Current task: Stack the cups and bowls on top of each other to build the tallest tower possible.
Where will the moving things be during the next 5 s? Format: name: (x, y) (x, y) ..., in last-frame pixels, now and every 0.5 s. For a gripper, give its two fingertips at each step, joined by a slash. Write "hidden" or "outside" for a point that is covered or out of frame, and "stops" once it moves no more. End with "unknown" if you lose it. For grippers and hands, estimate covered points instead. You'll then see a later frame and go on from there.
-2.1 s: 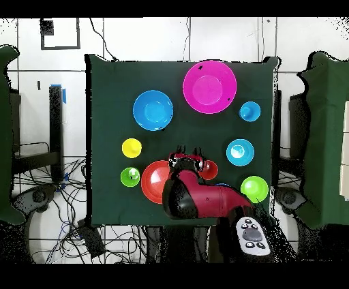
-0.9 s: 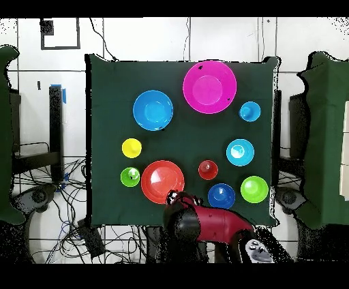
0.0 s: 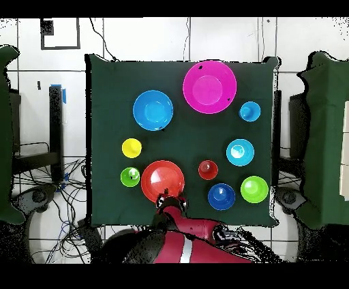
red bowl: (162, 182) (167, 185) (172, 189) (171, 190) (170, 191) (167, 193) stops
gripper: (169, 191)/(178, 193) (168, 198)/(178, 200) (170, 198)/(179, 201) (174, 196)/(184, 199) (175, 195)/(184, 198) (177, 192)/(186, 195) (178, 191)/(187, 194) (177, 193)/(186, 195) (177, 196)/(187, 199) stops

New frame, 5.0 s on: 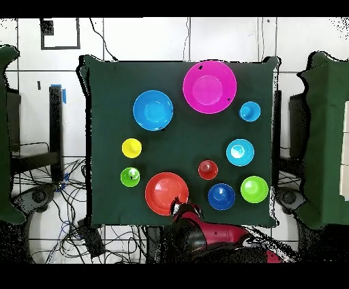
red bowl: (167, 194) (167, 194) (167, 194) (167, 194) (167, 194) (167, 194) (167, 196) (166, 196) (165, 194) (167, 189) (167, 184)
gripper: (179, 198)/(189, 200) (177, 200)/(186, 202) (177, 203)/(186, 204) (177, 204)/(186, 205) (177, 204)/(186, 205) (176, 204)/(186, 206) (178, 205)/(184, 205) (181, 202)/(183, 203) (182, 197)/(184, 197) (186, 190)/(186, 190) (186, 186)/(186, 186)

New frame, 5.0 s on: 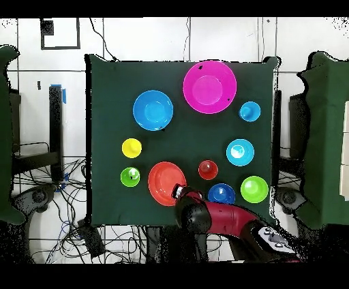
red bowl: (167, 184) (170, 177) (170, 177) (172, 173) (175, 170) (173, 175) (167, 176) (162, 177) (158, 180) (160, 177) (157, 167)
gripper: (186, 186)/(186, 186) (188, 183)/(188, 183) (188, 183)/(188, 183) (190, 181)/(190, 181) (195, 176)/(195, 176) (192, 184)/(192, 184) (186, 183)/(186, 183) (181, 184)/(181, 184) (176, 188)/(176, 188) (180, 188)/(180, 188) (175, 175)/(175, 175)

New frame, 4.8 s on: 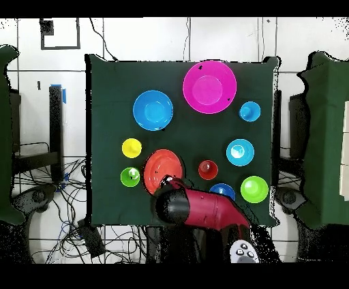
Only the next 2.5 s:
red bowl: (163, 173) (154, 164) (150, 163) (150, 165) (149, 167) (147, 168)
yellow cup: (131, 148) (129, 146) (125, 144) stops
small green cup: (130, 177) (130, 177) (128, 179) (126, 181) (124, 185) (124, 185)
gripper: (181, 183)/(181, 183) (169, 173)/(169, 173) (166, 173)/(166, 173) (165, 175)/(165, 175) stops

